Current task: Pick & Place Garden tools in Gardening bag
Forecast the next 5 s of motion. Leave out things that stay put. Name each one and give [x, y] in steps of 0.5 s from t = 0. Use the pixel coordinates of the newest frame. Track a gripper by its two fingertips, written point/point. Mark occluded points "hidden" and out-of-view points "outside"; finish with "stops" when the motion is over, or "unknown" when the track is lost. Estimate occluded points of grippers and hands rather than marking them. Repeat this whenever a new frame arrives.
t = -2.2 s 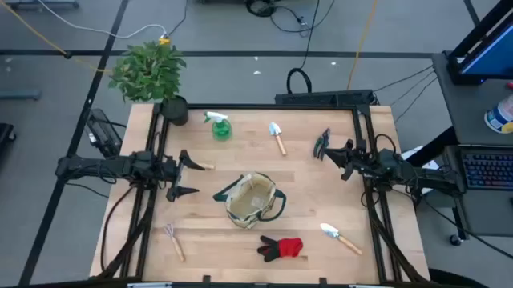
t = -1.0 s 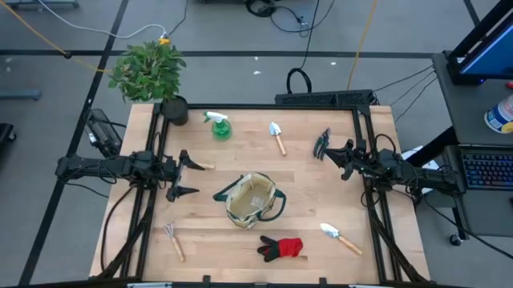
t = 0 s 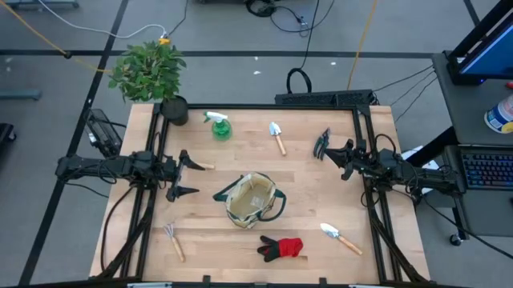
robot's left gripper: [205, 170]/[199, 191] [205, 170]/[199, 191] [205, 166]/[200, 188] [202, 155]/[202, 177] [204, 147]/[207, 168] [218, 135]/[223, 158] [239, 130]/[245, 152] [237, 114]/[247, 135] [240, 100]/[247, 121] [227, 100]/[234, 120] [222, 107]/[227, 126]

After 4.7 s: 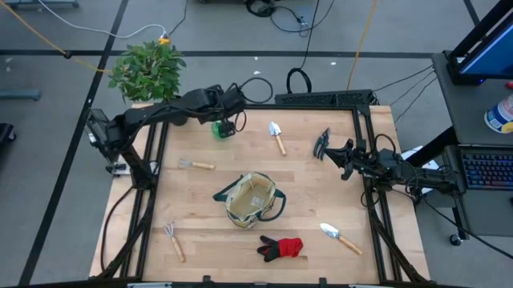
robot's left gripper: [222, 102]/[228, 122] [222, 108]/[226, 127] [223, 109]/[227, 128] [222, 108]/[227, 127] [220, 109]/[225, 128] [217, 106]/[223, 124] [215, 105]/[221, 124] [211, 109]/[215, 127] [213, 110]/[217, 125] [216, 114]/[217, 120] [217, 118]/[217, 120]

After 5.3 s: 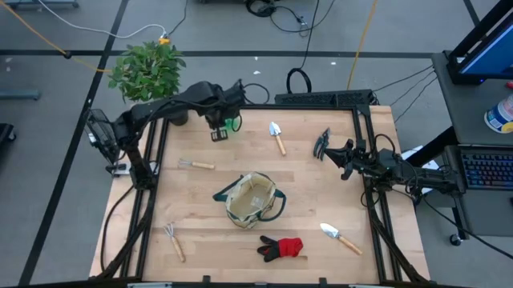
green spray bottle: [226, 120] [244, 145] [244, 174] [241, 192] [238, 201] [237, 205] stops
robot's left gripper: [217, 121]/[217, 123] [230, 142]/[231, 144] [229, 171]/[229, 174] [228, 188]/[227, 191] [225, 191]/[225, 194] [227, 196]/[226, 199] [225, 196]/[224, 199] [225, 195]/[224, 200] [222, 192]/[220, 199] [222, 188]/[222, 199] [222, 178]/[224, 190]
robot's right gripper: [323, 151]/[323, 151] [323, 151]/[323, 151] [323, 152]/[323, 152] [323, 152]/[323, 152] [323, 152]/[323, 152] [323, 152]/[323, 152] [322, 153]/[322, 153] [321, 153]/[321, 153] [321, 153]/[321, 153] [321, 156]/[321, 156] [320, 164]/[320, 164]

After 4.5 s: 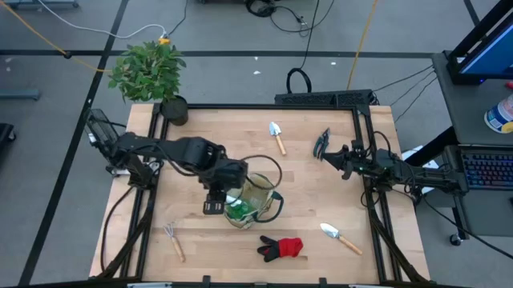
robot's left gripper: [222, 188]/[222, 199] [222, 178]/[224, 190] [226, 186]/[228, 199] [232, 192]/[231, 204] [211, 187]/[208, 198] [198, 185]/[195, 195] [190, 187]/[186, 197] [186, 189]/[181, 199] stops
robot's right gripper: [321, 156]/[321, 156] [320, 164]/[320, 164] [330, 172]/[330, 172] [321, 183]/[321, 183] [308, 201]/[308, 201] [300, 225]/[300, 225] [297, 243]/[296, 239] [300, 255]/[296, 246] [295, 251]/[292, 241] [293, 251]/[292, 241] [291, 253]/[290, 236]

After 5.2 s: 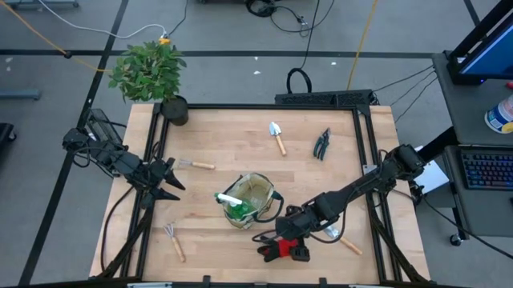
robot's right gripper: [287, 254]/[286, 233] [286, 253]/[284, 232] [282, 253]/[283, 235] [280, 252]/[278, 239] [291, 261]/[283, 246] [285, 264]/[275, 247] [281, 266]/[274, 248] [285, 264]/[278, 247] [288, 263]/[279, 247] [284, 261]/[276, 245] [287, 249]/[283, 229]

